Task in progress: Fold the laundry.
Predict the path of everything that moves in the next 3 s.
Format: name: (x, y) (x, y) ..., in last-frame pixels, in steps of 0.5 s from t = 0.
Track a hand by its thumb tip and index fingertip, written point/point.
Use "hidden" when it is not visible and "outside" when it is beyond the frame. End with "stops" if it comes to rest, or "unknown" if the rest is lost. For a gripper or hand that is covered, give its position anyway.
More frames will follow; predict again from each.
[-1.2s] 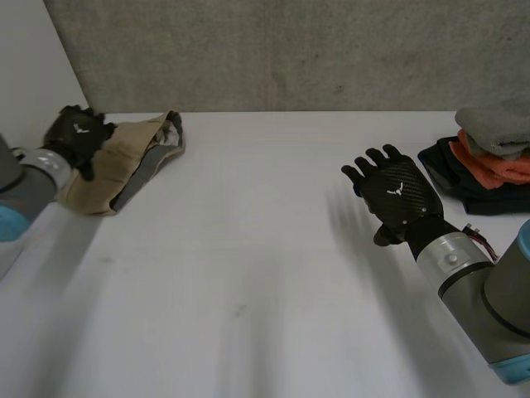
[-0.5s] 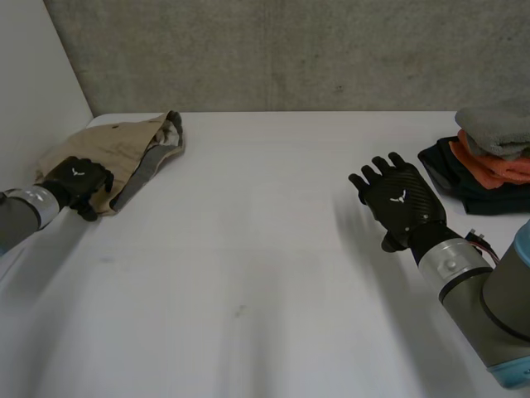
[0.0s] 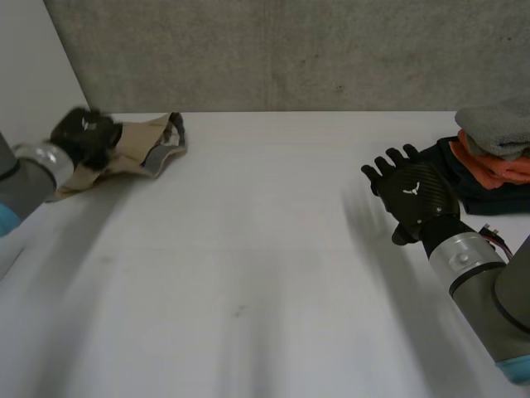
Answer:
khaki shorts: (113, 154) (243, 240) (243, 240) (243, 240) (243, 238) (256, 237) (268, 236)
left black robot hand: (101, 166)/(117, 141) (351, 274)/(392, 225) (204, 243)/(231, 167) (147, 307)/(169, 256) (154, 277)/(172, 240) (163, 212)/(173, 159) (173, 147)/(175, 78)
right black robot hand: (396, 240)/(364, 168) (493, 192)/(470, 135) (423, 261)/(396, 189) (378, 332)/(334, 268) (367, 291)/(342, 251) (377, 223)/(361, 169) (388, 155)/(381, 87)

